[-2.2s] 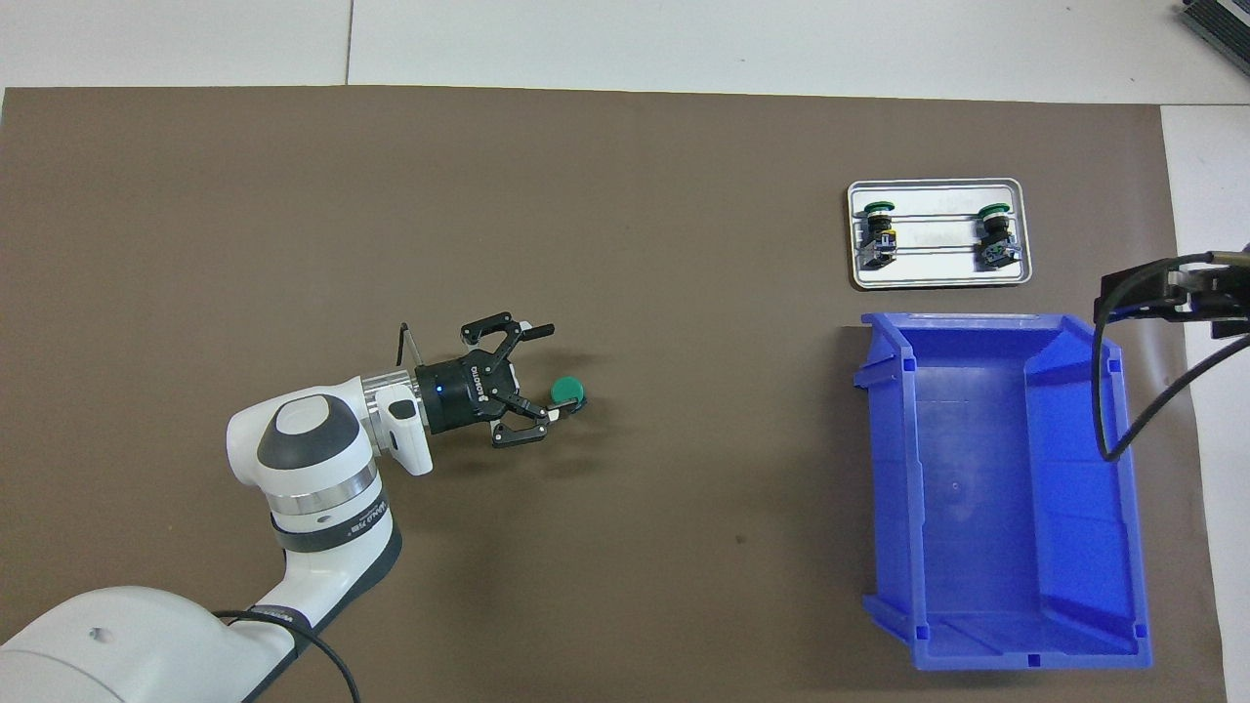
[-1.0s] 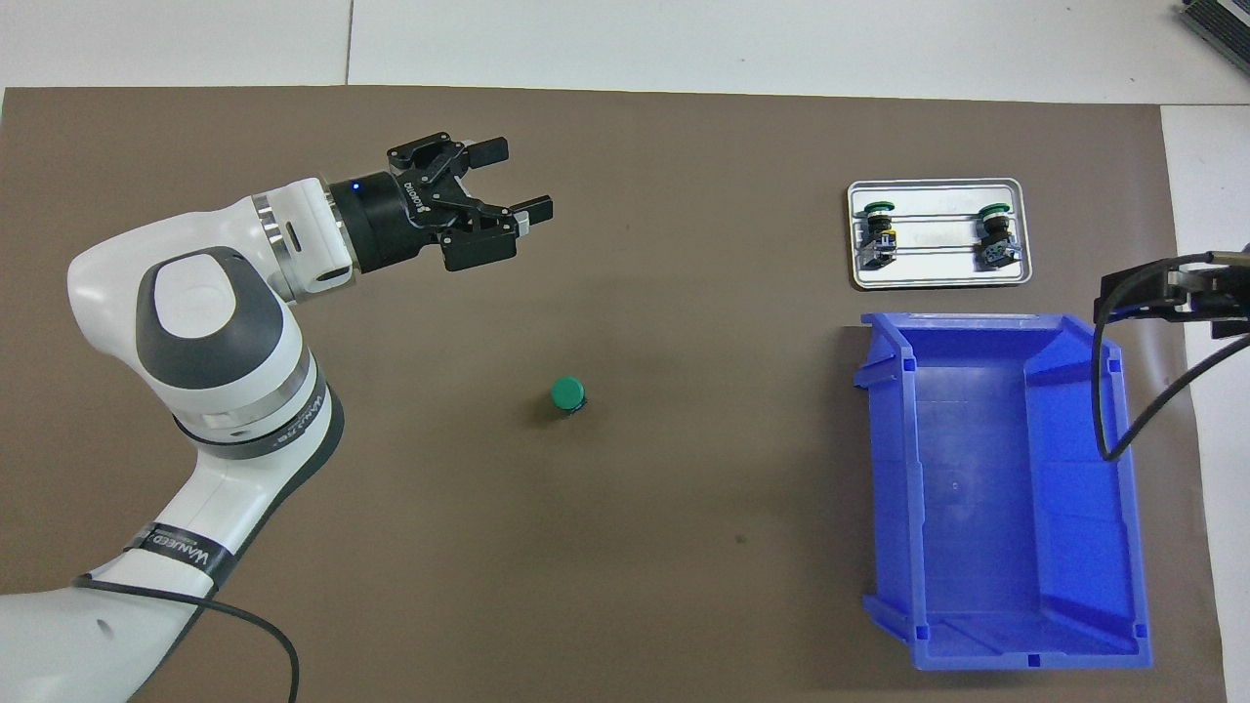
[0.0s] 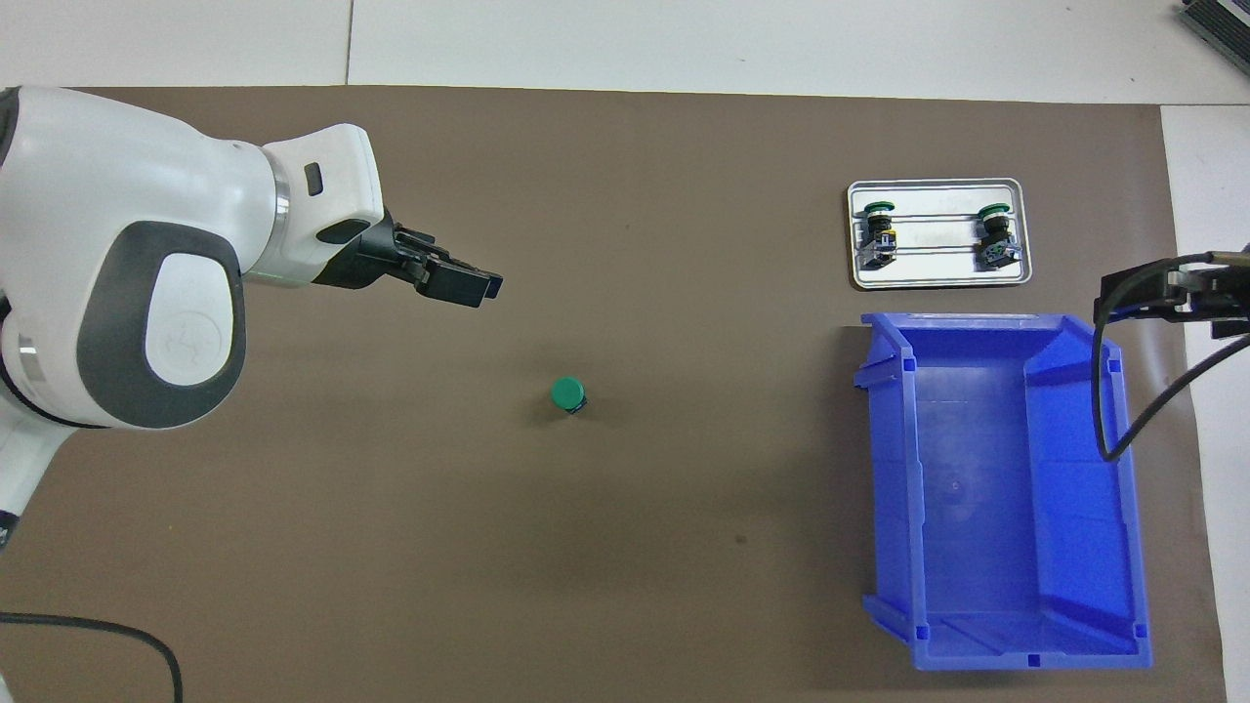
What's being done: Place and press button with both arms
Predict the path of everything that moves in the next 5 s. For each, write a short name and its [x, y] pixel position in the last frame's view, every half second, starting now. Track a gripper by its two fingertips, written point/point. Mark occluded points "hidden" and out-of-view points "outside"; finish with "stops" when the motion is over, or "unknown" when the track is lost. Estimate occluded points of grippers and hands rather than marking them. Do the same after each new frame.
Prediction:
robot's left gripper: [493, 277]/[431, 240] [520, 353]/[449, 325] [538, 372]/[477, 359] [547, 341]/[504, 337] [563, 359]/[561, 359] [570, 390]/[569, 390] [567, 388]/[566, 388] [567, 387]/[566, 387] [501, 307]/[490, 306] [247, 267]/[224, 267] [228, 258]/[133, 255]
robot's right gripper: [1214, 325]/[1103, 312] [1214, 325]/[1103, 312] [1214, 325]/[1103, 312] [1214, 325]/[1103, 312] [1214, 325]/[1103, 312] [1214, 325]/[1103, 312] [1214, 325]/[1103, 312] [1214, 325]/[1103, 312] [1214, 325]/[1103, 312] [1198, 329]/[1089, 311] [1039, 340]/[938, 308]

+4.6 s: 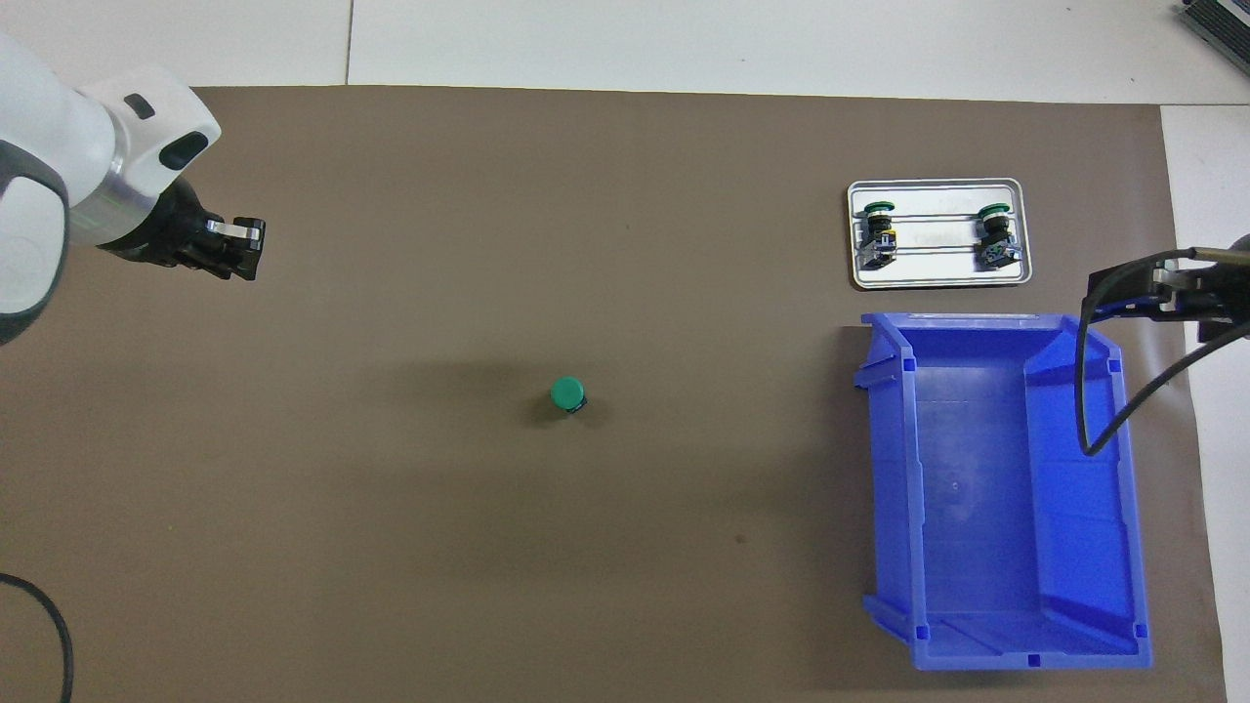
robot's left gripper: [232, 272]/[207, 271] [231, 264]/[124, 261] [231, 314]/[126, 313] stops
robot's right gripper: [1178, 331]/[1069, 311] [1013, 344]/[914, 309] [748, 349]/[677, 301] [596, 393]/[541, 345] [588, 404]/[534, 357] [595, 402]/[541, 356] [598, 412]/[549, 372] [599, 395]/[572, 378] [759, 326]/[723, 314] [960, 312]/[919, 307] [993, 368]/[957, 366]

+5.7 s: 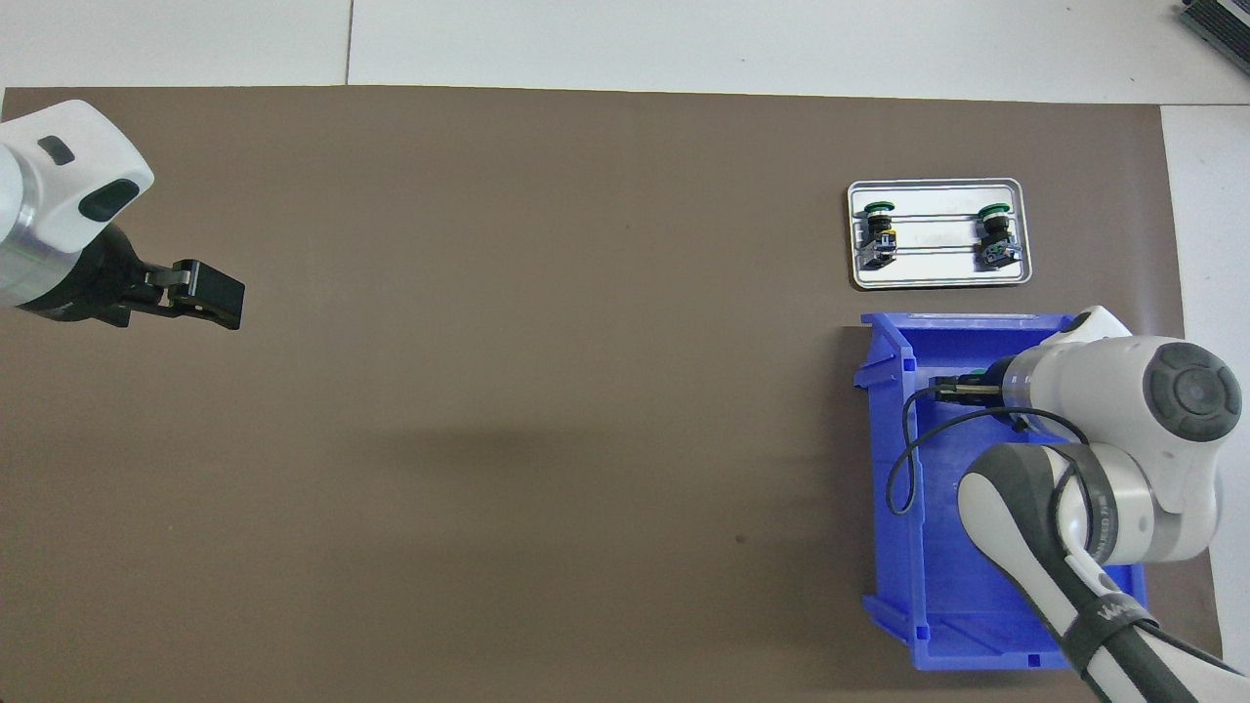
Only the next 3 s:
robot's right gripper: [977, 394]/[944, 393] [982, 398]/[940, 396] [1007, 378]/[935, 373] [1099, 327]/[1010, 320] outside/[1154, 312] [1234, 330]/[1120, 320] [1242, 339]/[1127, 335]

